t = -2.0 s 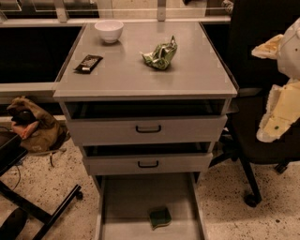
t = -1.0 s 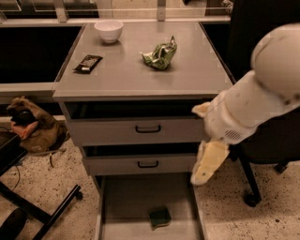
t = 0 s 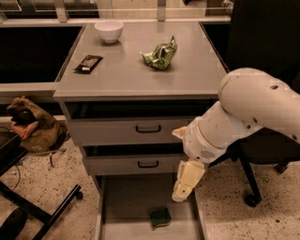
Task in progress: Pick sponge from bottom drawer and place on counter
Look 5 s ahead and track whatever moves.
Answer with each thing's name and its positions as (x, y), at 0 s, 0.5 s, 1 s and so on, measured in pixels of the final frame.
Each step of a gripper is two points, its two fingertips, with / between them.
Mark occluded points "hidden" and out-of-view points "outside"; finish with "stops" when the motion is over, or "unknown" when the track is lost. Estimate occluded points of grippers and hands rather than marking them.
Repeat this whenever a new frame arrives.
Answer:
robot gripper: (172, 133)/(177, 199) (150, 147)/(152, 206) (128, 157)/(129, 208) (126, 162)/(127, 212) (125, 174)/(124, 221) (124, 186)/(123, 229) (122, 190)/(123, 231) (130, 191)/(132, 230) (150, 187)/(150, 227) (157, 188)/(157, 229) (165, 190)/(164, 230)

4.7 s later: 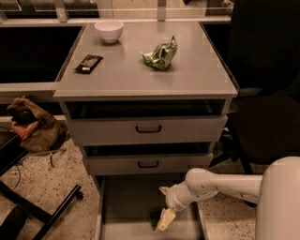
robot gripper: (159, 188)/(160, 229) (167, 191)/(166, 231) (169, 193)/(168, 232) (167, 194)/(165, 231) (162, 195)/(161, 231) (160, 197)/(159, 233) (159, 199)/(158, 235) (157, 201)/(157, 236) (157, 203)/(156, 236) (156, 206)/(155, 236) (155, 209)/(154, 233)

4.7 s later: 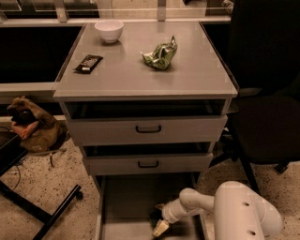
green and yellow sponge: (160, 218) (160, 220) (159, 222) (161, 219) (164, 212) (166, 206) (169, 198) (173, 185) (175, 177) (176, 159) (178, 142)
robot gripper: (156, 206)/(155, 235) (154, 210)/(154, 231) (153, 213)/(152, 227) (156, 210)/(154, 225) (157, 203)/(157, 218) (159, 196)/(159, 212) (162, 188)/(162, 204) (165, 175)/(166, 192) (166, 167)/(168, 184) (166, 148)/(168, 167) (166, 130)/(169, 150)

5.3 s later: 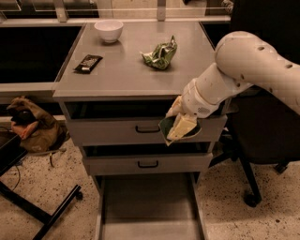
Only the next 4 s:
green and yellow sponge: (180, 129) (178, 119) (179, 90) (178, 62) (191, 65) (199, 74) stops
robot gripper: (166, 117)/(169, 139) (165, 108)/(168, 130) (165, 77)/(169, 101) (164, 51)/(168, 75) (179, 56)/(180, 76) (189, 65)/(188, 82) stops

